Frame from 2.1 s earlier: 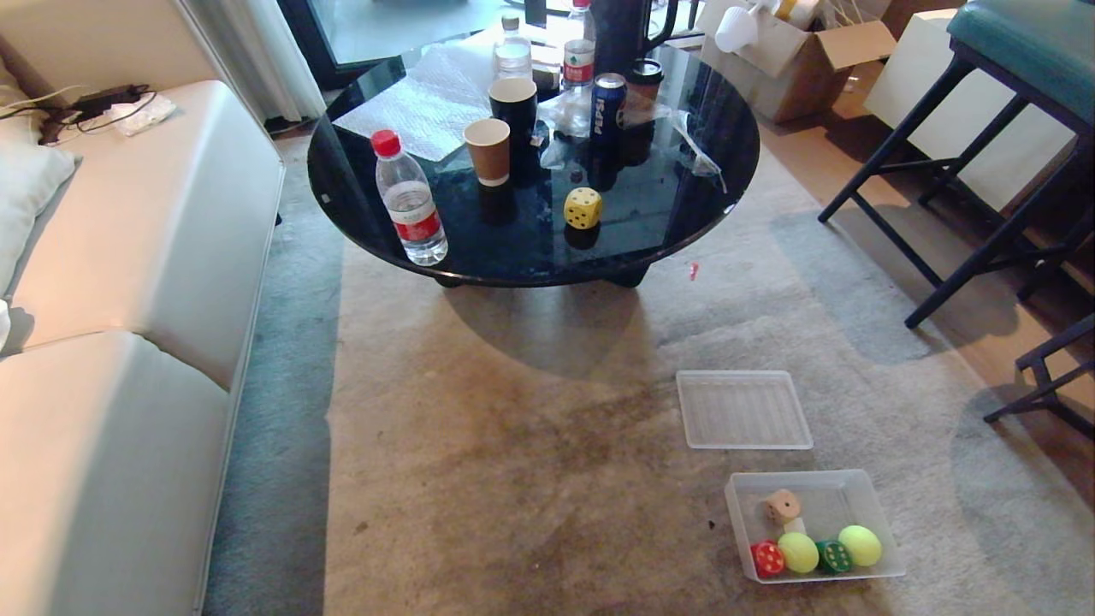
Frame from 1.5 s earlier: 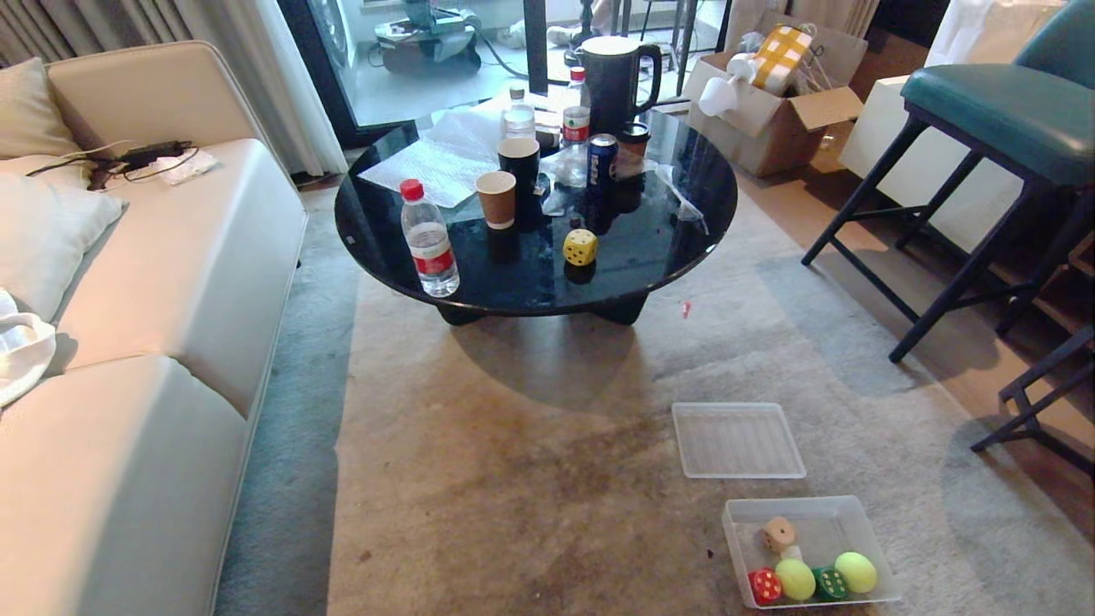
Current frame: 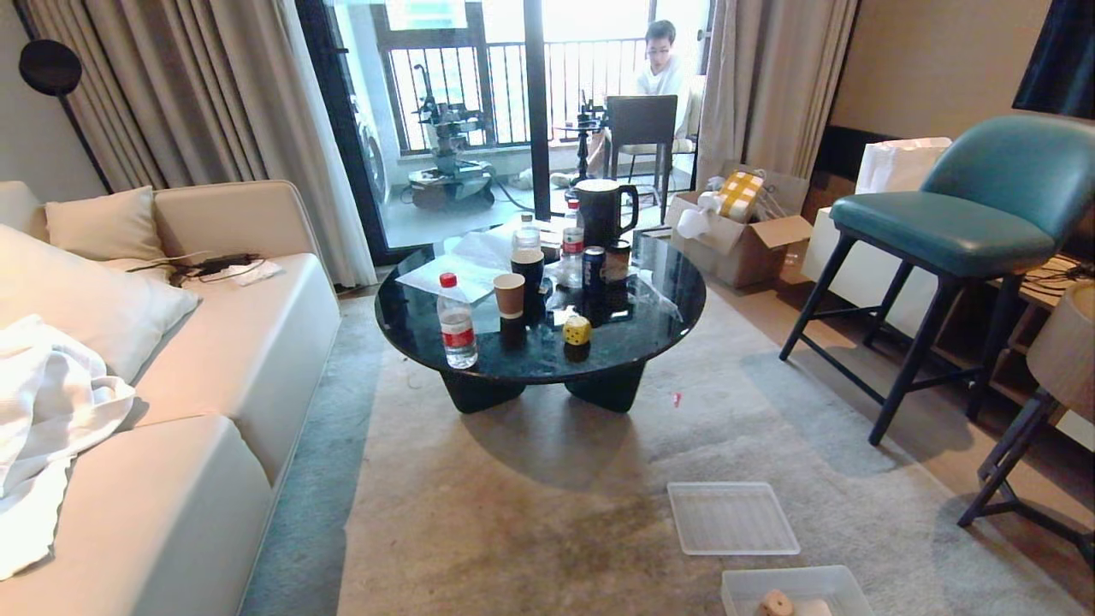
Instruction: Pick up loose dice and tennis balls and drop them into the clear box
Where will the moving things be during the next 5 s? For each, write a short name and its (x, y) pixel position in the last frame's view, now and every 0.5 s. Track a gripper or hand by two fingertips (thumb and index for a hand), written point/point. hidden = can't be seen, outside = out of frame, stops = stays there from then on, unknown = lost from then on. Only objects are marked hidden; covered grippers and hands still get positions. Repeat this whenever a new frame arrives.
yellow die: (577, 330) (577, 334) (579, 348) (582, 375) (587, 409) (592, 453) (605, 473) (621, 480) (638, 487) (662, 490) (671, 491)
hand on the left: outside outside outside outside outside outside outside outside (563, 99)/(559, 106) (553, 113)/(548, 120) (537, 121)/(531, 126)

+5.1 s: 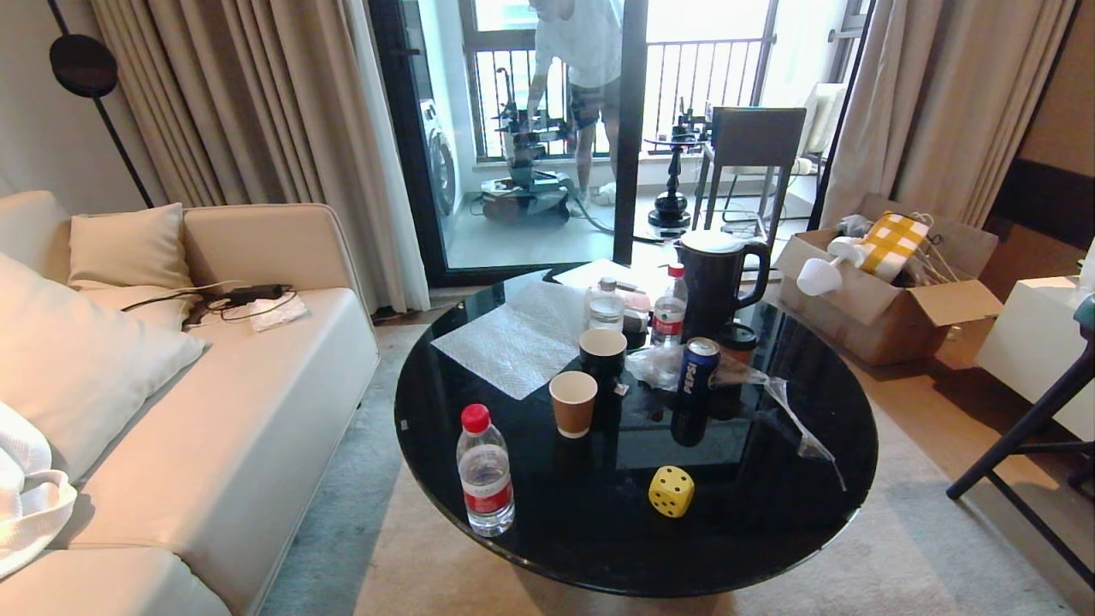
hand on the left: (532, 121)/(525, 127) (534, 121)/(527, 127) (536, 121)/(529, 127) (534, 118)/(527, 125) (534, 118)/(527, 125) (534, 118)/(527, 125) (534, 118)/(527, 125) (534, 118)/(527, 125) (536, 116)/(530, 123) (555, 101)/(552, 110) (578, 96)/(575, 104)
robot's right gripper: outside outside (863, 330)/(865, 330) (748, 364)/(749, 363) (724, 400)/(727, 399) (701, 424)/(736, 409) (685, 442)/(729, 418) (673, 465)/(717, 432) (659, 476)/(701, 442) (660, 490)/(700, 451) (655, 491)/(693, 452)

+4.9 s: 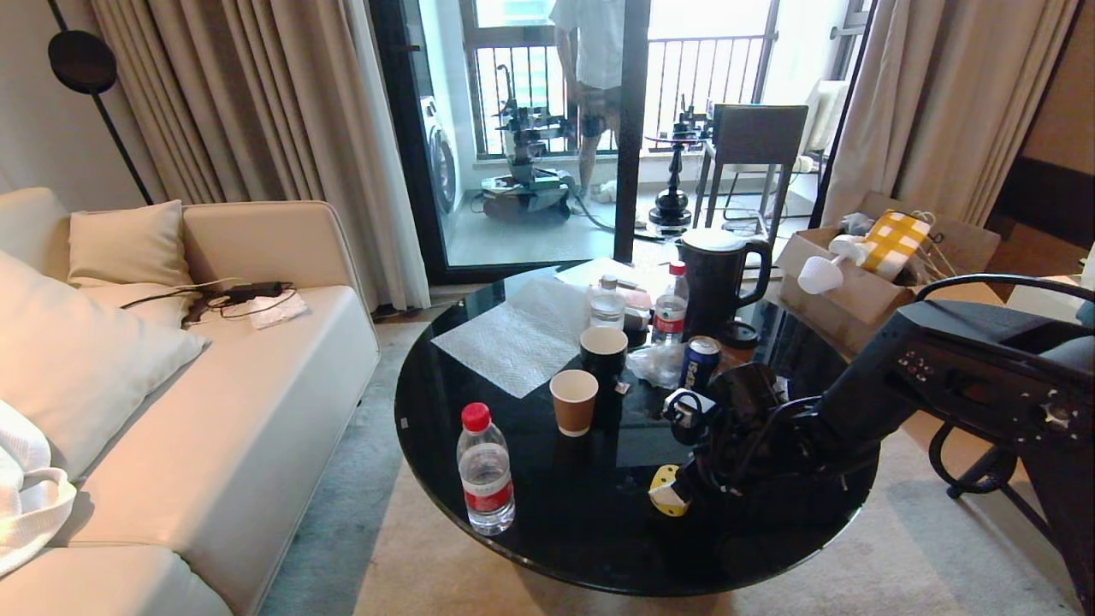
yellow die: (671, 491) (672, 488) (687, 478) (744, 458) (852, 474) (1001, 556) (1064, 613) hidden hidden hidden hidden
hand on the left: (578, 96)/(575, 104) outside outside outside outside (756, 61)/(741, 86) (831, 79)/(811, 95) (931, 96)/(902, 111) outside outside outside
hand on the right: outside outside outside outside outside (876, 53)/(879, 74) (931, 55)/(933, 70) outside outside outside outside
robot's right gripper: (657, 493)/(695, 453) (657, 491)/(690, 457) (669, 482)/(689, 461) (703, 452)/(728, 435) (826, 451)/(864, 438) (971, 544)/(1024, 532) outside outside outside stops

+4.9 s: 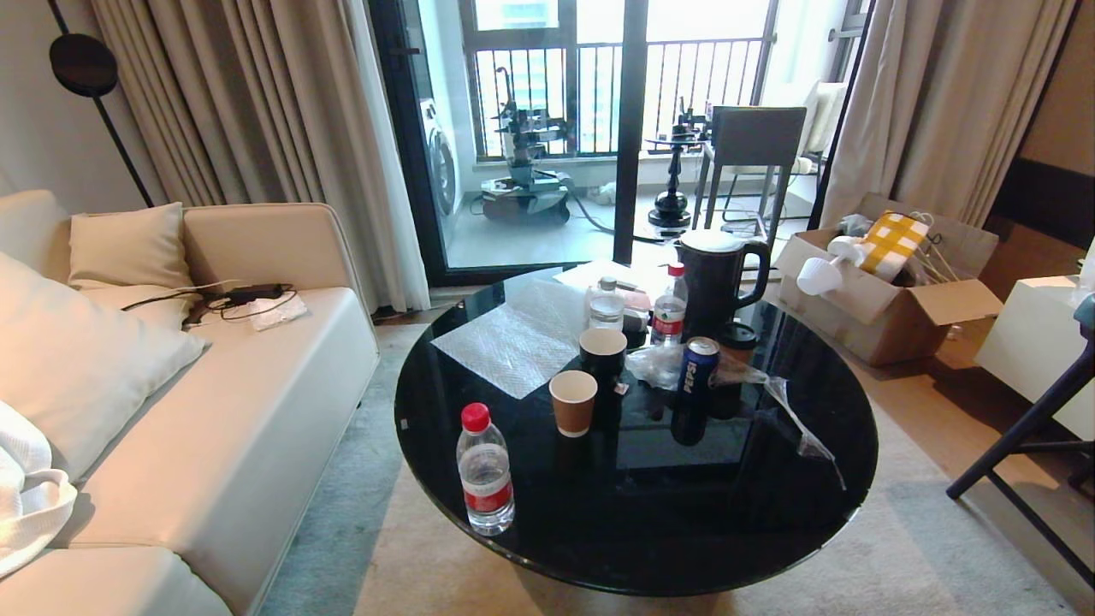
wooden die: hidden hidden hidden hidden hidden hidden hidden hidden (809, 614) (810, 604) (813, 583)

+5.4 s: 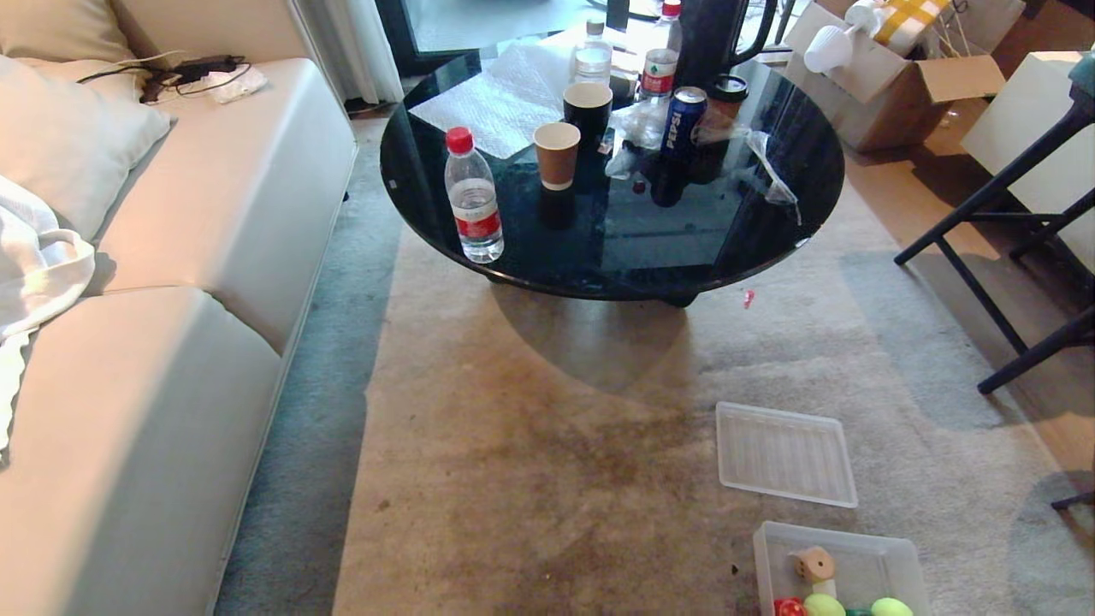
wooden die: (814, 565) (817, 543) (823, 524) (830, 505) (840, 488) (852, 471) (867, 456) (880, 445) stops
robot's right gripper: outside outside outside outside outside outside outside outside outside (1092, 552)/outside (966, 403)/(1020, 417)

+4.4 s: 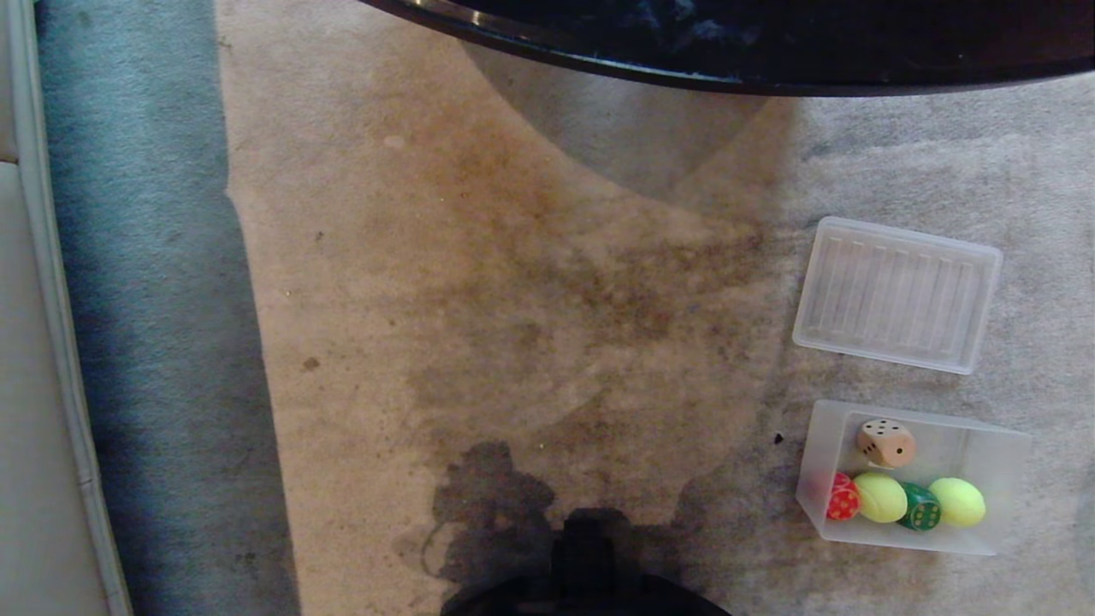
yellow die: hidden (1001, 426) (967, 445) (947, 479) (887, 460) (859, 435) stops
robot's right gripper: outside (980, 415)/(1036, 429) (931, 418)/(977, 434) (924, 472)/(971, 486) (905, 500)/(969, 514) (889, 486)/(969, 504) (957, 482)/(1004, 492) (1018, 518)/(1021, 519) (1068, 583)/(1071, 583) outside outside

